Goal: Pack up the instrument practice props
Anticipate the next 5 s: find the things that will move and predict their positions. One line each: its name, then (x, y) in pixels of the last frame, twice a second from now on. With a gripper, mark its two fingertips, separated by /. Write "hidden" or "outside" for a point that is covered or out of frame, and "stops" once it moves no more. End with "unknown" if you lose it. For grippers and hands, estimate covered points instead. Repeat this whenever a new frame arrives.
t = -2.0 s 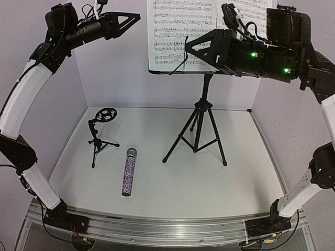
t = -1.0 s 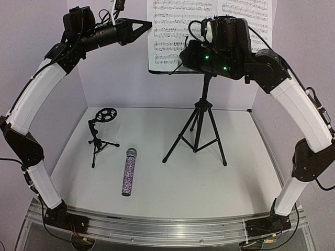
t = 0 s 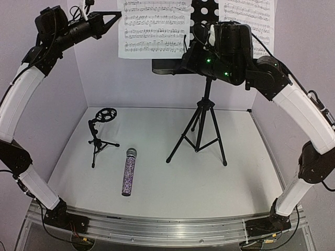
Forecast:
white sheet music page: (154, 16) (126, 29) (110, 74) (112, 132) (132, 122) (145, 116) (149, 116) (153, 117) (162, 122) (167, 124) (167, 124)
robot's left gripper: (121, 15)/(121, 15) (94, 25)/(94, 25) (79, 66)/(79, 66) (97, 127)/(97, 127) (117, 111)/(117, 111) (134, 109)/(134, 109) (143, 110)/(143, 110) (142, 111)/(142, 111) (136, 106)/(142, 108) (135, 94)/(142, 97) (127, 52)/(135, 56)
robot's right gripper: (185, 56)/(186, 56) (185, 56)/(185, 56) (185, 56)/(185, 56) (185, 56)/(185, 56) (184, 55)/(184, 55) (183, 56)/(183, 56) (183, 55)/(183, 55) (182, 55)/(182, 56) (180, 55)/(180, 55) (172, 57)/(181, 60) (174, 62)/(189, 68)

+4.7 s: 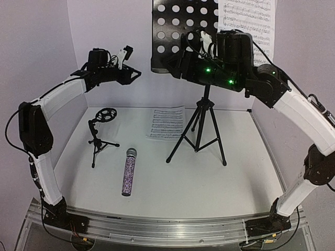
robot's left gripper: (133, 71)/(140, 75) (124, 45)/(132, 48) (120, 20)/(127, 25) (199, 39)/(206, 51) (215, 40)/(227, 51) (222, 47)/(234, 57) (245, 58)/(258, 67) (245, 63)/(259, 68) (243, 60)/(257, 64) (242, 64)/(255, 70) (241, 61)/(255, 69)
robot's right gripper: (165, 62)/(181, 68) (194, 74)/(209, 77) (267, 39)/(282, 45) (258, 36)/(277, 35) (244, 58)/(262, 53) (251, 49)/(269, 52) (273, 35)/(285, 46) (265, 42)/(273, 53) (268, 45)/(275, 54) (263, 50)/(269, 58) (267, 62)/(275, 71)

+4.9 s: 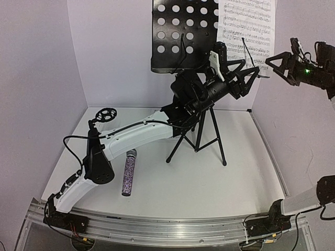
robot's left gripper: (241, 61)/(255, 68) (242, 62)/(255, 69) (243, 63)/(255, 71) (245, 65)/(257, 73) (241, 57)/(253, 66) (238, 60)/(247, 71) (211, 130)/(212, 150) (170, 129)/(177, 143) (174, 141)/(178, 150) (177, 145)/(177, 146) (168, 153)/(168, 154)
robot's right gripper: (266, 61)/(274, 69) (257, 65)/(264, 74) (257, 68)/(259, 73) (260, 73)/(261, 78) stops

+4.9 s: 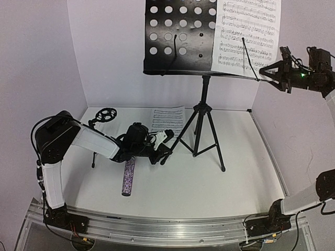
white sheet music page: (247, 31) (245, 32) (248, 34) (248, 35) (248, 35) (247, 35) (249, 34) (249, 31) (251, 27) stops
robot's left gripper: (169, 151)/(170, 153) (165, 156)/(166, 158) (160, 152)/(162, 166) (177, 136)/(174, 154) (191, 47)/(195, 60) (204, 34)/(214, 43) (203, 29)/(215, 37) (209, 33)/(221, 42) (238, 53)/(249, 62) (244, 60)/(257, 65) (249, 61)/(261, 64)
robot's right gripper: (261, 71)/(263, 76) (261, 67)/(263, 78) (263, 64)/(268, 76) (271, 57)/(279, 67) (283, 36)/(293, 47) (272, 37)/(275, 41) (277, 35)/(277, 35) (276, 30)/(276, 30) (278, 27)/(278, 27) stops

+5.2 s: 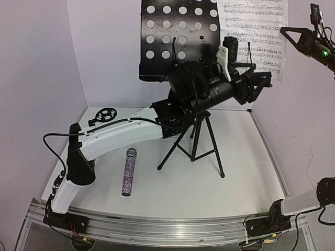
white sheet music page: (253, 28) (254, 31) (255, 30) (290, 19) (312, 42) (286, 85) (264, 113) (264, 127) (255, 145) (252, 153) (249, 150)
robot's left gripper: (253, 67)/(269, 75) (250, 83)/(267, 97) (249, 58)/(270, 72) (248, 69)/(267, 84) (248, 76)/(264, 96) (218, 79)/(232, 112) (168, 115)/(177, 141) (168, 138)/(172, 161) (179, 163)/(177, 182) (208, 165)/(203, 181) (223, 170)/(223, 176)
robot's right gripper: (281, 29)/(281, 29) (280, 36)/(280, 36) (279, 34)/(279, 34) (317, 17)/(317, 17) outside (306, 79)/(306, 79) (277, 105)/(277, 105) (280, 117)/(280, 117) (287, 145)/(287, 145) (291, 139)/(291, 139) (291, 137)/(291, 137)

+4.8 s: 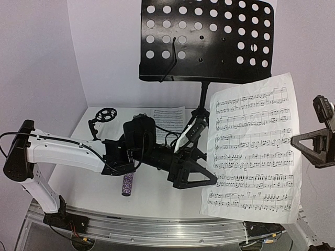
white sheet music page: (253, 151) (243, 150) (189, 171) (145, 138) (135, 133) (164, 105) (165, 113) (164, 122) (161, 124) stops
robot's left gripper: (218, 168)/(217, 180) (217, 175)/(217, 175) (163, 193)/(163, 193) (128, 158)/(128, 158) (139, 132)/(139, 132) (157, 107)/(157, 107) (159, 113)/(159, 113) (153, 125)/(153, 125) (149, 126)/(149, 126) stops
robot's right gripper: (291, 137)/(291, 137) (287, 137)/(286, 138) (281, 138)/(276, 147) (272, 130)/(273, 140) (264, 118)/(268, 127) (259, 109)/(264, 117) (256, 107)/(262, 114) (251, 107)/(257, 115) (251, 103)/(256, 112) (250, 103)/(256, 114) (244, 105)/(251, 116)

